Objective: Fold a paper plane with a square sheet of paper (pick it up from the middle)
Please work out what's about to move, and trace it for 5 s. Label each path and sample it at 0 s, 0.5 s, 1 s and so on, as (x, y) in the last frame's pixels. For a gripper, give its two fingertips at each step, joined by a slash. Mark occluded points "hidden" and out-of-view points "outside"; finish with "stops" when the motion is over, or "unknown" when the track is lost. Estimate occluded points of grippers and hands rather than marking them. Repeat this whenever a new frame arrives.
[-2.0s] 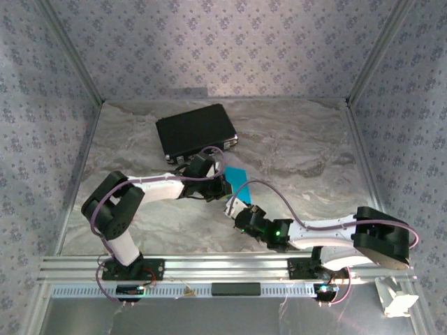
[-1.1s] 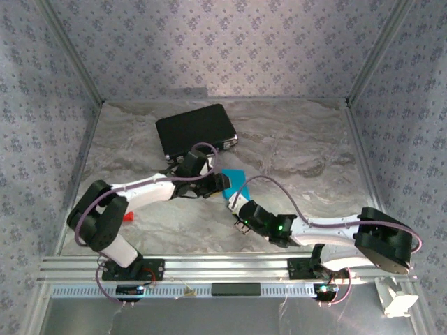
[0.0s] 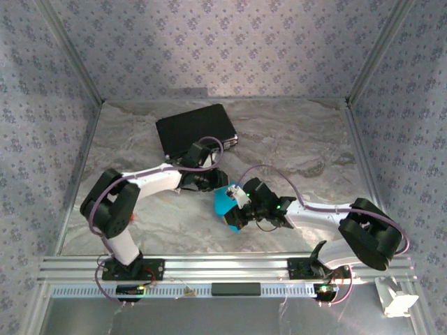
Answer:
robot's left gripper: (224, 186)/(228, 184) (227, 191)/(230, 190) (227, 191)/(230, 190) (227, 191)/(230, 190) (227, 191)/(230, 190) (227, 191)/(230, 190) (227, 191)/(230, 190) (225, 189)/(231, 187) (221, 190)/(221, 190) (227, 200)/(227, 200) (227, 203)/(227, 203)
robot's right gripper: (224, 218)/(224, 218) (226, 217)/(226, 217) (234, 212)/(234, 211) (236, 211)/(236, 211) (237, 211)/(237, 211) (237, 212)/(237, 211) (236, 211)/(237, 211) (236, 211)/(236, 211) (236, 208)/(237, 208) stops

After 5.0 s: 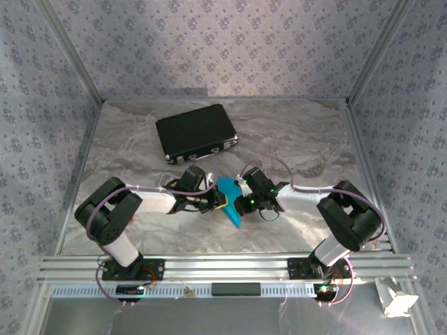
robot's right gripper: (237, 207)/(237, 207) (237, 207)/(237, 207) (235, 204)/(239, 203) (226, 216)/(226, 216) (228, 220)/(228, 220) (235, 228)/(236, 228) (237, 220)/(237, 220) (226, 213)/(226, 213) (230, 218)/(230, 218) (237, 224)/(237, 224) (234, 219)/(235, 219)

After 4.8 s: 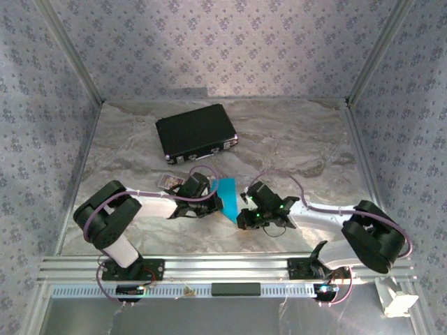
robot's left gripper: (222, 206)/(222, 206) (222, 206)/(222, 206) (222, 205)/(223, 205) (225, 208)/(225, 208) (223, 207)/(223, 207) (222, 206)/(222, 206) (214, 201)/(214, 200) (209, 197)/(210, 196) (218, 200)/(218, 200) (217, 203)/(217, 203) (218, 203)/(218, 203)
robot's right gripper: (238, 224)/(238, 224) (231, 218)/(232, 218) (232, 220)/(233, 220) (232, 220)/(233, 220) (231, 215)/(231, 215) (228, 214)/(229, 214) (228, 214)/(229, 214) (229, 215)/(229, 215) (229, 215)/(229, 215) (227, 213)/(227, 213) (221, 211)/(221, 211)

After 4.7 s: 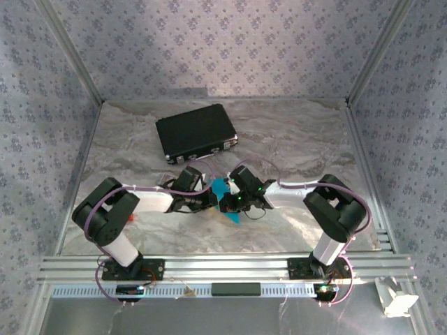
blue folded paper: (224, 197) (225, 197) (226, 196) (227, 196) (231, 200) stops
robot's left gripper: (217, 203)/(217, 203) (218, 204)/(218, 204) (218, 203)/(218, 203) (219, 203)/(219, 203) (224, 208)/(225, 207) (212, 196)/(217, 194) (213, 199)/(221, 195) (214, 200)/(225, 194) (225, 194)/(227, 193) (227, 192)/(230, 190) (228, 192)/(229, 191)
robot's right gripper: (220, 209)/(221, 209) (224, 213)/(224, 213) (222, 212)/(222, 212) (242, 225)/(242, 225) (244, 208)/(251, 209) (239, 204)/(244, 204) (243, 204)/(244, 204) (247, 202)/(247, 202) (247, 203)/(249, 203) (246, 206)/(254, 203) (240, 216)/(247, 208)

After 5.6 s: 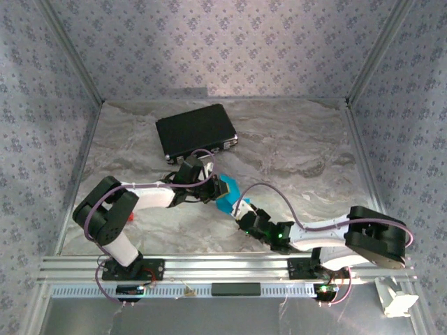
blue folded paper: (230, 196) (230, 196) (230, 196) (230, 196) (230, 196) (230, 197) (229, 198) (228, 198) (225, 199) (220, 202) (219, 201)
robot's left gripper: (229, 192)/(229, 191) (228, 193)/(229, 192) (228, 193)/(229, 192) (228, 193)/(229, 192) (228, 193)/(228, 192) (228, 193)/(229, 192) (213, 190)/(225, 182) (211, 191)/(224, 183) (213, 193)/(224, 186) (213, 196)/(225, 188) (216, 195)/(220, 193)
robot's right gripper: (240, 214)/(246, 208) (240, 212)/(243, 209) (240, 212)/(243, 209) (241, 210)/(242, 210) (241, 211)/(243, 209) (242, 209)/(242, 209) (239, 209)/(239, 209) (238, 208)/(238, 208) (233, 209)/(233, 209) stops

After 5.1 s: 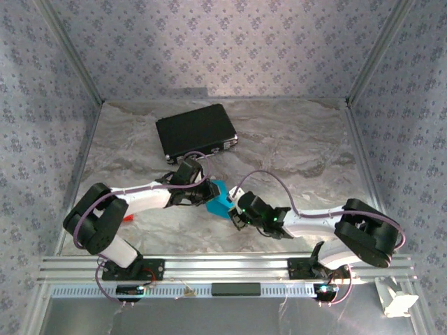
robot's left gripper: (216, 195)/(219, 194) (218, 194)/(218, 194) (218, 194)/(218, 194) (218, 194)/(218, 194) (218, 194)/(218, 194) (211, 192)/(222, 185) (207, 187)/(217, 181) (214, 189)/(215, 188) (219, 194)/(220, 193) (219, 191)/(220, 191) (212, 195)/(212, 195)

